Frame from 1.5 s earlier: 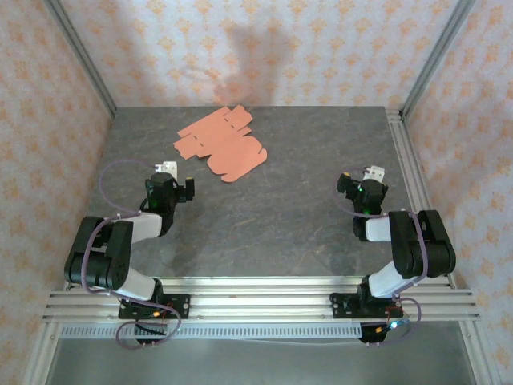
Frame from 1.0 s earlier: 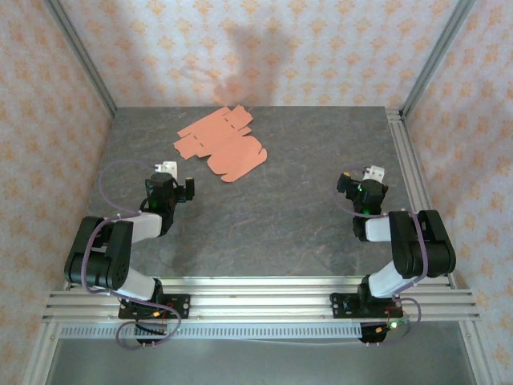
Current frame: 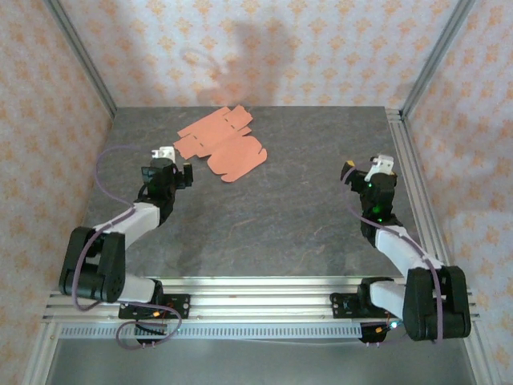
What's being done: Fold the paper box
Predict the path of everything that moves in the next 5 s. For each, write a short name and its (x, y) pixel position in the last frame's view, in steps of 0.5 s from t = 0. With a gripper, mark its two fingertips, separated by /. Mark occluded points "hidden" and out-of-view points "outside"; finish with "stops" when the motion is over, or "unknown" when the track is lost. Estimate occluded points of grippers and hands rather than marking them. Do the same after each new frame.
salmon-pink paper box blank: (223, 143) (223, 143) (223, 143) (222, 151) (221, 165) (222, 170) (222, 171) (221, 171) (209, 180) stops
robot's left gripper: (155, 167)/(184, 165) (157, 157)/(186, 151) (197, 152)/(222, 143) (229, 168)/(252, 159) (220, 189)/(243, 179) (191, 199)/(215, 186) (203, 192)/(228, 180) (226, 200)/(248, 188) (189, 212)/(211, 198) (178, 199)/(201, 184) (163, 201)/(188, 185)
robot's right gripper: (352, 163)/(381, 169) (336, 161)/(364, 165) (297, 167)/(325, 167) (293, 171)/(320, 172) (293, 170)/(320, 173) (289, 171)/(315, 174) (289, 170)/(314, 174) (290, 169)/(316, 174) (289, 170)/(315, 175) (268, 165)/(284, 173) (248, 164)/(255, 169)

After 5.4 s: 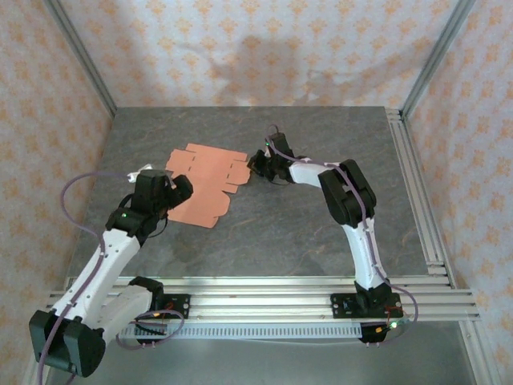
salmon-pink paper box blank: (206, 183) (234, 188) (250, 192) (251, 193) (241, 201) (233, 208) stops
robot's left gripper: (158, 199)/(183, 183) (179, 196)/(204, 184) (209, 197)/(233, 186) (251, 182)/(273, 173) (246, 198)/(270, 193) (232, 199)/(258, 196) (228, 203)/(239, 201) (224, 215)/(235, 212) stops
robot's right gripper: (249, 166)/(249, 166) (282, 184)/(282, 184) (299, 182)/(311, 193) (314, 169)/(338, 182) (306, 170)/(332, 178) (279, 173)/(303, 174) (268, 177)/(288, 177) (261, 180)/(279, 179) (259, 185)/(271, 184) (259, 188)/(267, 187) (259, 186)/(263, 186)

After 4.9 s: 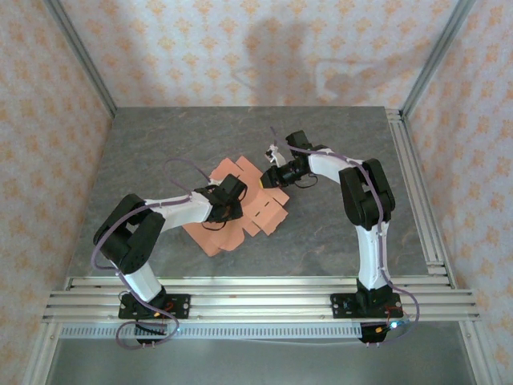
salmon-pink paper box blank: (235, 205) (235, 205) (237, 205) (251, 199) (250, 200) (248, 200) (241, 202) (239, 203) (239, 204) stops
robot's left gripper: (225, 213)/(236, 211) (225, 213)/(236, 211) (226, 213)/(237, 210) (207, 202)/(233, 192) (189, 199)/(214, 186) (187, 201)/(214, 189) (201, 167)/(228, 158) (224, 144)/(249, 141) (247, 144)/(266, 145) (249, 156)/(267, 156) (247, 159)/(266, 159)
robot's right gripper: (260, 186)/(263, 186) (260, 185)/(262, 185) (263, 183)/(263, 183) (279, 181)/(279, 180) (280, 183)/(280, 183) (279, 182)/(279, 182) (272, 182)/(272, 182) stops

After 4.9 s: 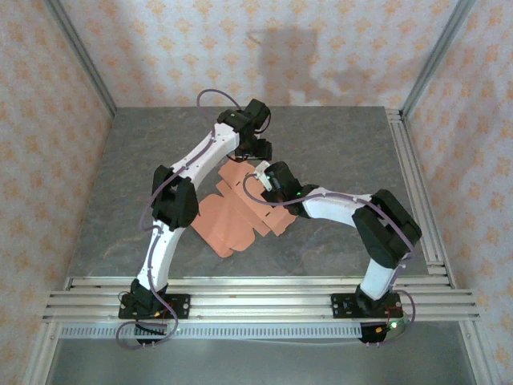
salmon-pink paper box blank: (241, 208) (238, 203) (238, 200) (239, 199) stops
robot's left gripper: (248, 159)/(265, 159) (248, 154)/(267, 153) (242, 156)/(259, 154) (246, 164)/(258, 161) (252, 163)/(258, 161) (254, 161)/(258, 160) (255, 161)/(257, 160) (235, 156)/(259, 148) (201, 155)/(215, 149) (205, 175)/(215, 171) (210, 177)/(219, 173)

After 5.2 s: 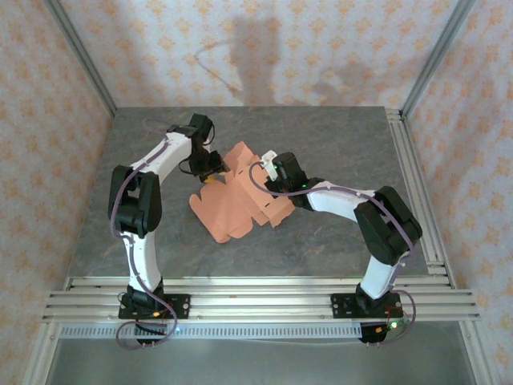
salmon-pink paper box blank: (240, 196) (239, 196) (239, 197) (242, 194) (245, 197) (247, 203) (250, 210) stops
robot's left gripper: (214, 179)/(223, 174) (223, 187)/(232, 184) (227, 191)/(233, 189) (216, 182)/(229, 177) (192, 163)/(220, 157) (173, 170)/(203, 164) (174, 167)/(203, 160) (173, 167)/(201, 159) (177, 168)/(205, 161) (177, 172)/(204, 164) (176, 173)/(204, 165)
robot's right gripper: (272, 175)/(272, 175) (271, 176)/(271, 176) (270, 177)/(270, 177) (270, 174)/(270, 174) (282, 182)/(282, 182) (278, 199)/(286, 195) (282, 190)/(287, 188) (281, 192)/(286, 190) (284, 199)/(287, 198) stops

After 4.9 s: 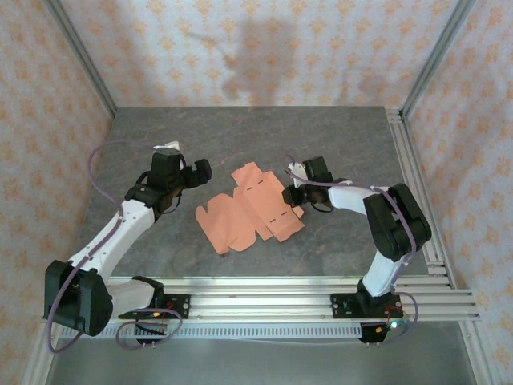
robot's left gripper: (177, 173)/(204, 166) (176, 174)/(203, 167) (176, 174)/(203, 167) (176, 174)/(204, 167) (177, 174)/(204, 167) (176, 174)/(203, 166) (175, 173)/(199, 161) (175, 168)/(198, 155) (186, 156)/(207, 145) (214, 148)/(227, 145) (229, 155)/(239, 153)
robot's right gripper: (283, 196)/(285, 195) (283, 196)/(285, 195) (283, 197)/(286, 196) (283, 198)/(286, 196) (284, 199)/(285, 199) (282, 200)/(283, 200) (278, 182)/(278, 182) (277, 178)/(277, 178) stops

